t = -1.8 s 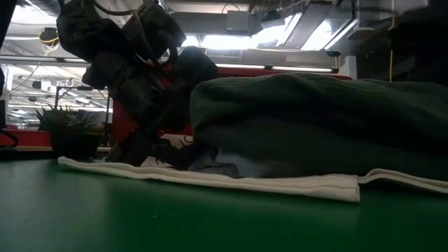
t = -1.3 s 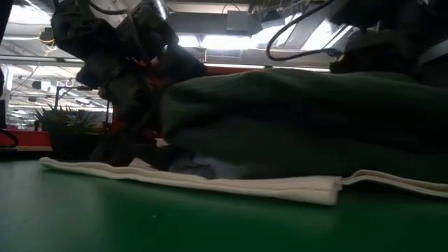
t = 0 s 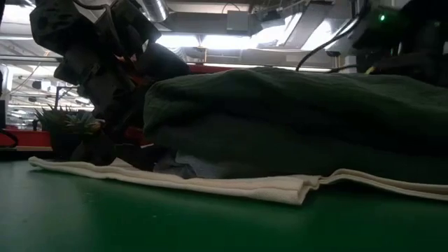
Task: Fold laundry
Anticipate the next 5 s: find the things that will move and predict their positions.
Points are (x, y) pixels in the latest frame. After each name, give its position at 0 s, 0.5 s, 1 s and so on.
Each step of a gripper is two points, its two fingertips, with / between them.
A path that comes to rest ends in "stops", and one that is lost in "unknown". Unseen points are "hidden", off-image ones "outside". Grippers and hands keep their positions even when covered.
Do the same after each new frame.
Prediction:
dark green garment: (305, 122) (306, 122) (302, 122) (307, 111) (312, 101) (324, 81) (346, 49) (385, 31) (418, 17) (425, 17) (431, 16)
light blue jeans: (218, 160) (218, 160) (214, 160) (220, 149) (227, 138) (239, 122) (258, 97) (274, 84) (288, 73) (292, 70) (295, 66)
cream printed tote bag: (203, 178) (203, 178) (196, 178) (201, 182) (207, 185) (214, 189) (224, 192) (224, 195) (224, 198) stops
navy garment: (168, 154) (168, 154) (162, 153) (166, 124) (169, 96) (177, 69) (193, 46) hidden hidden hidden hidden
left gripper: (162, 165)/(209, 115) (162, 165)/(209, 115) (160, 167)/(206, 112) (175, 152)/(211, 97) (190, 136)/(215, 82) (207, 118)/(222, 67) (227, 94)/(234, 49) (245, 71)/(250, 28) (260, 51)/(263, 10) (265, 42)/(268, 7) (270, 33)/(272, 3)
right gripper: (364, 160)/(343, 119) (371, 162)/(350, 126) (371, 162)/(354, 130) (366, 147)/(351, 113) (360, 132)/(348, 97) (359, 110)/(349, 75) (364, 80)/(357, 46) outside outside outside outside

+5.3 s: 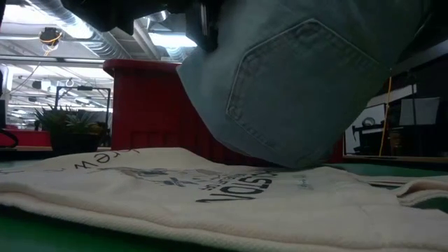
dark green garment: (435, 15) (430, 17) (378, 63) (333, 75) (305, 83) (289, 86) (283, 88) (285, 89) (305, 85) (335, 77) (343, 74)
light blue jeans: (298, 64) (298, 62) (270, 94) (242, 121) (224, 139) (209, 144) (203, 146) (204, 145) (214, 133) (229, 113) (228, 105)
cream printed tote bag: (224, 200) (224, 200) (199, 175) (177, 175) (160, 175) (148, 177) (143, 178) (145, 178) (152, 179) (161, 182) (161, 186)
navy garment: hidden hidden (206, 31) (169, 59) (143, 78) (123, 86) (115, 90) (117, 89) (126, 72) (141, 45) (135, 32)
left gripper: (273, 28)/(274, 1) (273, 28)/(274, 1) (242, 74)/(249, 28) (204, 106)/(213, 58) (178, 126)/(190, 77) (160, 135)/(173, 84) (151, 139)/(166, 87) (152, 137)/(167, 86) (160, 126)/(176, 75) (173, 109)/(190, 57) (171, 103)/(190, 51)

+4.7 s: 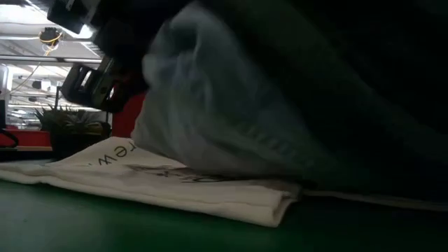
dark green garment: (346, 74) (341, 74) (320, 78) (297, 83) stops
light blue jeans: (234, 105) (224, 105) (208, 120) (192, 139) stops
cream printed tote bag: (165, 183) (158, 188) (150, 191) (152, 194) stops
navy garment: (147, 34) (127, 31) (104, 49) (83, 78) (79, 83) stops
left gripper: (178, 102)/(196, 50) (166, 104)/(186, 52) (149, 116)/(167, 66) (123, 126)/(137, 79) (113, 125)/(127, 78) (112, 125)/(126, 78) (112, 125)/(126, 78) (112, 125)/(126, 78) (107, 115)/(124, 62) (99, 99)/(120, 37) (97, 91)/(118, 24)

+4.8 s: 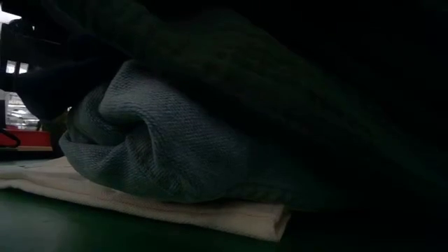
dark green garment: (294, 84) (294, 84) (297, 83) (314, 77) (312, 72) (294, 74) (283, 78) (283, 78) (289, 75) (294, 71) (273, 83)
light blue jeans: (189, 140) (189, 140) (194, 140) (214, 144) (223, 146) (221, 153) (227, 165) (227, 166) (231, 166) (234, 165) (176, 164)
cream printed tote bag: (154, 195) (154, 195) (155, 194) (161, 186) (163, 181) (161, 181) (161, 181) (161, 182) (163, 183) (165, 184) (138, 189)
navy garment: (78, 83) (78, 83) (80, 83) (137, 97) (163, 105) (160, 118) (158, 141) (155, 143) (158, 139) (160, 136) (90, 118)
white cloth with black lines: hidden hidden hidden (148, 67) (146, 67) (139, 80) (132, 109) (130, 109) (130, 103) (130, 98) hidden
left gripper: (94, 91)/(115, 24) (102, 91)/(122, 24) (110, 84)/(128, 19) (142, 46)/(158, 7) (159, 50)/(178, 10) (158, 94)/(183, 31) (140, 122)/(178, 59) (137, 122)/(175, 59) (133, 90)/(162, 32) (122, 57)/(142, 6) outside
right gripper: outside outside outside outside outside (322, 74)/(311, 46) (315, 80)/(305, 52) (308, 84)/(298, 56) (322, 95)/(312, 67) (336, 107)/(326, 79) (357, 126)/(344, 96)

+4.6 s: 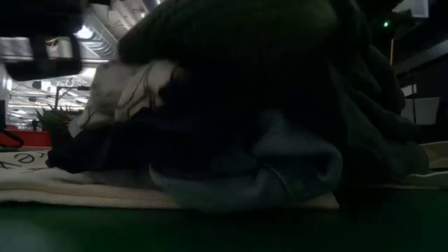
dark green garment: (295, 71) (267, 85) (240, 94) (236, 94) stops
light blue jeans: (234, 165) (162, 163) (86, 162) (71, 163) (72, 164) (72, 164) (72, 164) (69, 164) (65, 165) (61, 166) (70, 164)
cream printed tote bag: (165, 184) (132, 190) (101, 196) (97, 198) (98, 199) (98, 199) (98, 199) (96, 199) (92, 200) (89, 201) (94, 201)
navy garment: (160, 136) (73, 114) (20, 100) (14, 98) (14, 98) (14, 98) (14, 98) (13, 98) (10, 98) stops
right gripper: (337, 112)/(327, 84) (361, 130)/(348, 99) outside outside outside outside outside outside outside outside outside

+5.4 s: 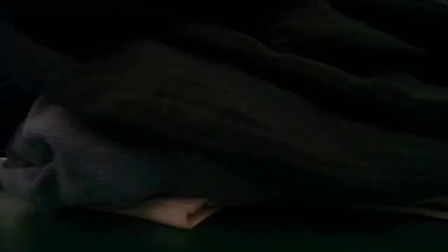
dark green garment: (245, 87) (252, 85) (260, 83) (283, 78) (306, 74) (304, 74) (293, 74) (280, 74) (263, 74) (252, 74) (252, 74)
light blue jeans: (109, 157) (126, 151) (144, 148) (157, 142) (163, 130) (158, 131) (140, 134) (122, 139) (105, 152) (94, 161) (94, 161)
cream printed tote bag: (115, 203) (118, 199) (127, 199) (143, 209) (149, 216) (147, 218) (138, 222) (128, 228) (118, 234) (112, 238) (112, 238)
navy garment: (18, 112) (26, 108) (32, 109) (28, 91) (21, 63) (21, 63) hidden hidden hidden hidden hidden

